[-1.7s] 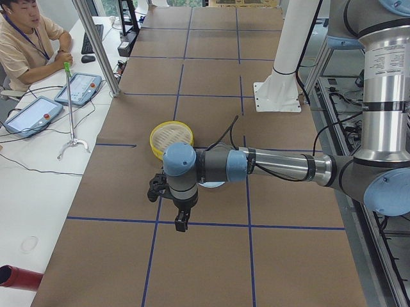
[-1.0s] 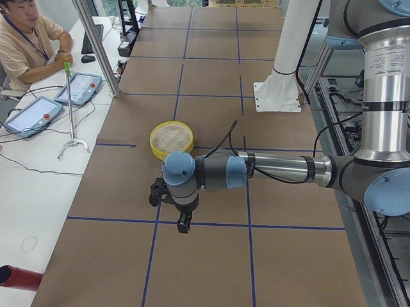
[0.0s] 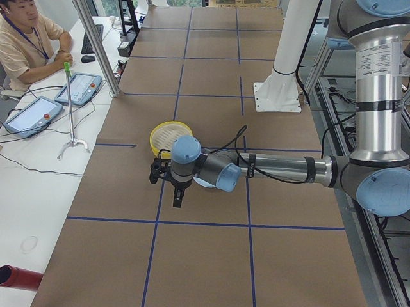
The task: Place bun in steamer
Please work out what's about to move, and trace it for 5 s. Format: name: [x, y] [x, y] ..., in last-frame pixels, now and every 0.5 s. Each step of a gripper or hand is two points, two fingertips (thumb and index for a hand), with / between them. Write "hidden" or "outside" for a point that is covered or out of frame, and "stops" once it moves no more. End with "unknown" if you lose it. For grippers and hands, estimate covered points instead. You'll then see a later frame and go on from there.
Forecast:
small white bun: hidden hidden [209, 170] [209, 170] [209, 170] [209, 170] [209, 170] [209, 170] [206, 164] [190, 141] [178, 126]
black robot gripper: [177, 207]/[178, 203] [194, 193]/[195, 187] [211, 180]/[211, 173] [212, 180]/[212, 172] [210, 179]/[210, 171] [208, 178]/[209, 171] [208, 178]/[209, 171] [208, 176]/[209, 170] [205, 168]/[206, 164] [189, 145]/[190, 141] [177, 129]/[178, 125]
human hand on the left: [66, 54]/[72, 58] [66, 54]/[72, 58] [66, 54]/[72, 58] [66, 54]/[72, 58] [49, 40]/[52, 39] [31, 24]/[32, 19] [29, 24]/[30, 19] [28, 24]/[28, 19] [27, 24]/[28, 19] [23, 25]/[24, 20] [20, 25]/[21, 20]

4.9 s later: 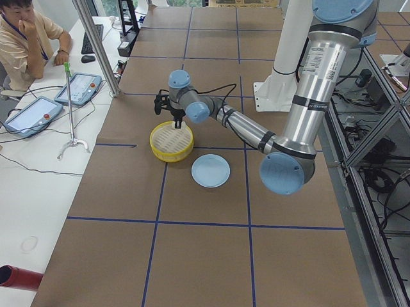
small white bun: [179, 125] [177, 129] [175, 134] [174, 139] [174, 139] [174, 139] [174, 139] [174, 139] hidden hidden [174, 139]
black robot gripper: [177, 128]/[179, 124] [176, 132]/[177, 128] [174, 137]/[175, 132] [172, 141]/[173, 137] [173, 142]/[173, 137] [173, 143]/[174, 136] [168, 143]/[169, 136] [162, 150]/[164, 144] [158, 174]/[160, 167] [164, 198]/[167, 191] [187, 223]/[189, 216]
human hand on the left: [20, 26]/[20, 20] [21, 25]/[22, 20] [22, 25]/[24, 19] [24, 24]/[26, 18] [28, 26]/[32, 18] [32, 27]/[38, 19] [32, 27]/[38, 19] [31, 27]/[37, 19] [28, 27]/[32, 19] [25, 27]/[28, 20] [23, 29]/[26, 23]

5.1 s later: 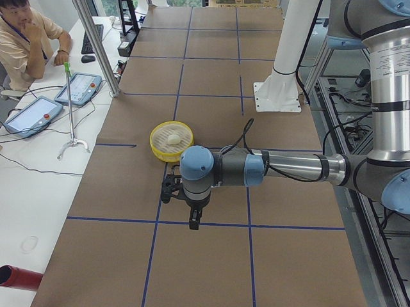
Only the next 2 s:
black robot gripper: [193, 230]/[195, 223] [188, 228]/[190, 222] [183, 227]/[186, 221] [183, 230]/[186, 224] [187, 226]/[189, 220]
human hand on the left: [22, 29]/[26, 24] [28, 28]/[32, 22] [33, 27]/[38, 20] [32, 26]/[35, 18] [35, 28]/[40, 20]

